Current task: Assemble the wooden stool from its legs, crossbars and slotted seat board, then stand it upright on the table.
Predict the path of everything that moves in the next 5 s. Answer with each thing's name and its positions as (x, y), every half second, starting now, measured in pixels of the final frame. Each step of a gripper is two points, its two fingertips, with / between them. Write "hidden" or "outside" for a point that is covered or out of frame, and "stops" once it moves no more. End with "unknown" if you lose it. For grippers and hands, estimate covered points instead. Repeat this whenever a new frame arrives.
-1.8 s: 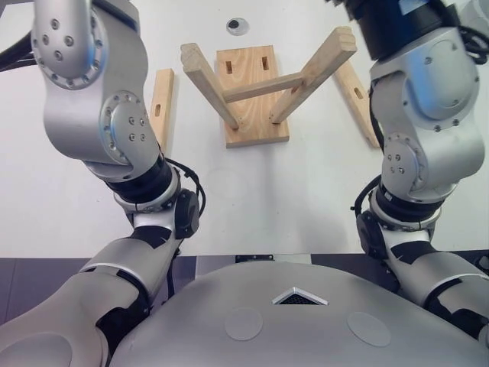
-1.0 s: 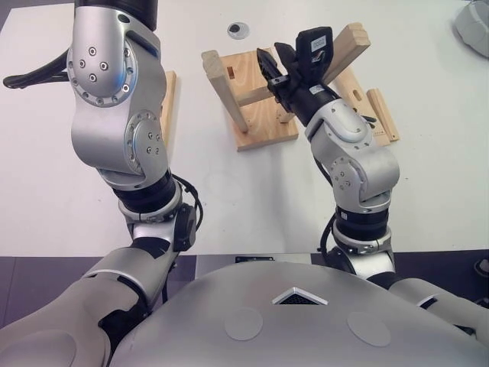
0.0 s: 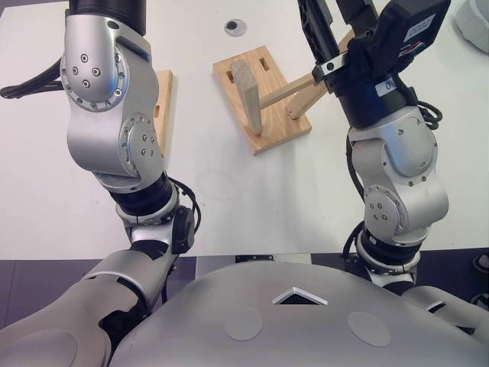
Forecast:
wooden stool seat with attached leg frame: (278, 92) (278, 92) (279, 92) (281, 93) (283, 93) (276, 99) (268, 105) (269, 106) (264, 111) (255, 117) (248, 122)
left gripper: outside outside outside outside (136, 27)/(192, 28) (139, 28)/(194, 29) (147, 23)/(203, 23) (162, 6)/(218, 7) (182, 13)/(230, 20) (206, 35)/(240, 53) (217, 65)/(238, 94)
right gripper: (296, 0)/(332, 0) (302, 18)/(330, 10) (318, 26)/(343, 16) (342, 28)/(367, 19) (365, 30)/(390, 21) (357, 54)/(381, 41) (335, 59)/(359, 47) (324, 17)/(354, 13) (309, 43)/(334, 39) (292, 115)/(306, 104) (290, 152)/(296, 136)

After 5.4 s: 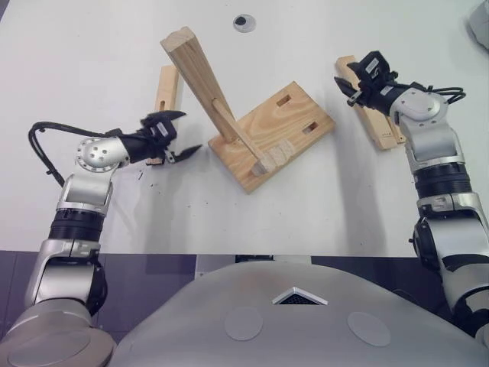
wooden stool seat with attached leg frame: (249, 121) (252, 111) (254, 111) (258, 107) (274, 98) (278, 99) (282, 100) stops
plain slotted wooden leg: (367, 103) (362, 100) (364, 102) (364, 102) (357, 101) stops
short wooden crossbar: (391, 116) (384, 112) (385, 114) (384, 114) hidden hidden (380, 112) (380, 112) (392, 96) (403, 81) hidden
left gripper: (186, 113)/(202, 145) (201, 84)/(224, 112) (174, 56)/(200, 93) (211, 96)/(226, 129) (188, 71)/(211, 103) (210, 101)/(229, 134) (230, 126)/(244, 159) (228, 115)/(244, 148) (228, 53)/(260, 77) (229, 0)/(274, 15) outside
right gripper: (334, 77)/(347, 64) (323, 147)/(329, 132) (328, 102)/(339, 91) (310, 121)/(315, 109) (339, 92)/(353, 80) (356, 103)/(369, 93) (372, 112)/(385, 105) (374, 115)/(392, 108) (386, 105)/(404, 100) (397, 96)/(413, 92) outside

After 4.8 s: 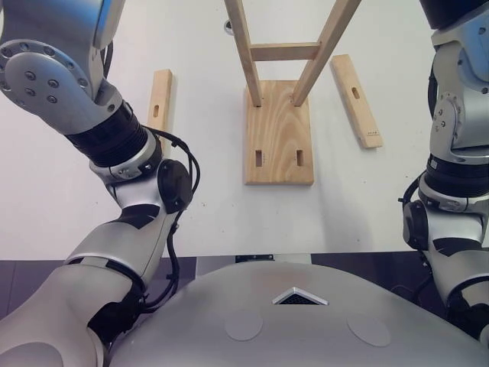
short wooden crossbar: hidden hidden hidden hidden hidden (122, 89) (124, 90) (122, 88) (121, 89) (127, 94) (133, 98)
left gripper: outside outside outside outside outside (105, 76)/(114, 70) (107, 78)/(116, 72) (105, 76)/(114, 69) (106, 77)/(115, 71) (113, 82)/(123, 77) (121, 85)/(132, 81)

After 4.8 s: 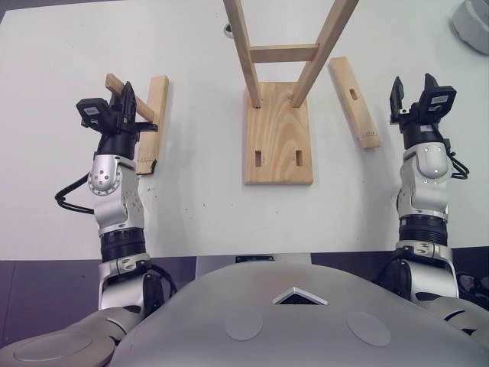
wooden leg with black-edged tip: (153, 124) (155, 125) (154, 123) (154, 123) (154, 123) hidden hidden hidden (309, 2) (361, 80) (377, 108)
short wooden crossbar: (130, 97) (138, 99) (132, 96) (132, 96) (132, 96) hidden hidden hidden hidden (325, 102) (325, 111)
left gripper: (118, 85)/(128, 81) (127, 85)/(138, 82) (118, 84)/(142, 83) (129, 115)/(155, 117) (136, 134)/(163, 138) outside outside outside (187, 0)/(235, 18) (182, 109)/(213, 128) (174, 122)/(204, 139)
right gripper: (397, 76)/(426, 73) (398, 77)/(426, 74) (398, 73)/(427, 70) (396, 76)/(425, 73) (395, 78)/(424, 75) outside outside outside outside (393, 61)/(405, 70) (395, 73)/(408, 81)

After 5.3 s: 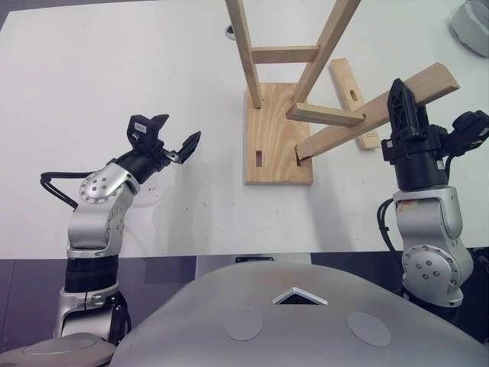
wooden stool seat with attached leg frame: (283, 99) (283, 99) (283, 99) (302, 96) (307, 94) stops
wooden leg with black-edged tip: (379, 112) (381, 119) (379, 119) (386, 110) (388, 106) (391, 108) (394, 108) stops
short wooden crossbar: (325, 115) (330, 115) (325, 119) (327, 123) (327, 123) (330, 124) stops
left gripper: (169, 115)/(201, 131) (167, 115)/(199, 130) (167, 115)/(199, 131) (164, 112)/(198, 127) (164, 109)/(197, 124) (162, 108)/(196, 123) (161, 109)/(195, 123) (164, 103)/(199, 117) (164, 92)/(200, 107) outside outside
right gripper: (398, 79)/(412, 87) (402, 87)/(415, 95) (397, 87)/(411, 95) (392, 81)/(411, 87) (390, 77)/(412, 83) (393, 62)/(422, 64) outside (361, 122)/(381, 113) (364, 119)/(381, 112) outside outside

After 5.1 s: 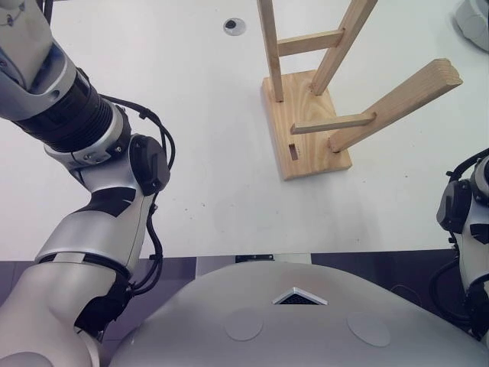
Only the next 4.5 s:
wooden stool seat with attached leg frame: (306, 93) (306, 93) (306, 93) (305, 93) (299, 90) (296, 90) (293, 92) (292, 92) (291, 91) (281, 84)
wooden leg with black-edged tip: (396, 106) (396, 106) (396, 106) (394, 106) (370, 110) (362, 112) (348, 118) (340, 120) (344, 117) (337, 100)
plain slotted wooden leg: hidden hidden (210, 14) (203, 71) (203, 95) (214, 97) (214, 98) (220, 95) (231, 95) (230, 86)
short wooden crossbar: (333, 124) (333, 124) (333, 124) (332, 123) (308, 121) (299, 120) (287, 121) (280, 121) (284, 119) (280, 106)
left gripper: outside outside outside (173, 58)/(186, 48) (176, 69)/(188, 60) (187, 72)/(198, 63) (190, 72)/(203, 64) (202, 67)/(219, 63) (218, 68)/(236, 65) (218, 58)/(234, 56)
right gripper: outside outside outside (347, 150)/(364, 125) (320, 157)/(341, 130) (332, 160)/(351, 132) (313, 165)/(329, 137) (308, 162)/(327, 134) (307, 161)/(326, 133) outside

